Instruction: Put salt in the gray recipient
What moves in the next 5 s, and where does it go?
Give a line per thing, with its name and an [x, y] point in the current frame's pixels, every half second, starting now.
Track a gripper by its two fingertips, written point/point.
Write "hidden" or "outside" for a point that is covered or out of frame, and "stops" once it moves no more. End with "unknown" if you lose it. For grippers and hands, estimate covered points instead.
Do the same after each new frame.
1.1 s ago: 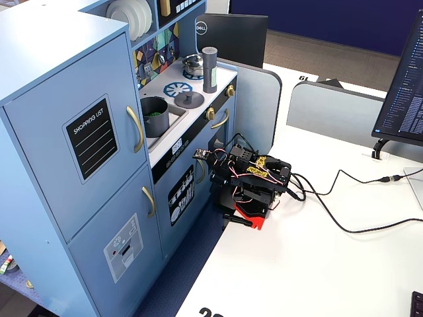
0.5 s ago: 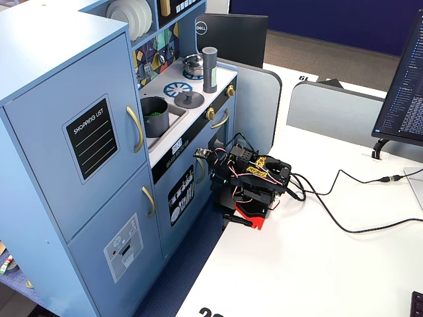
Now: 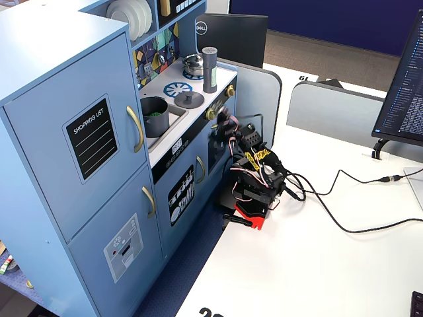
gray salt shaker: [210, 70] [210, 70] [210, 70] [210, 70] [208, 64] [188, 69] [157, 82] [148, 84] [147, 76] [147, 75] [154, 80]
black robot gripper: [209, 137]/[215, 135] [203, 90]/[220, 89] [199, 82]/[217, 81] [194, 73]/[214, 72] [195, 62]/[212, 64] [181, 62]/[187, 71] [153, 69]/[147, 89] [149, 77]/[141, 94] [148, 67]/[139, 84] [149, 66]/[139, 83] [151, 67]/[146, 86]

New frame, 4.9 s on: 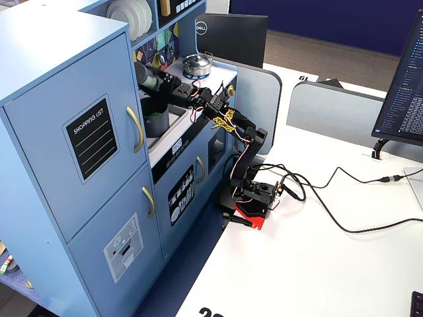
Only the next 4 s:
gray salt shaker: [150, 81] [172, 75] [193, 69] [207, 67] [208, 71] stops
black robot gripper: [147, 67]/[141, 88] [166, 66]/[167, 78] [185, 64]/[194, 69] [197, 65]/[210, 65] [199, 70]/[213, 70] [203, 77]/[219, 77] [206, 150]/[213, 149] [210, 186]/[213, 184] [211, 191]/[213, 189]

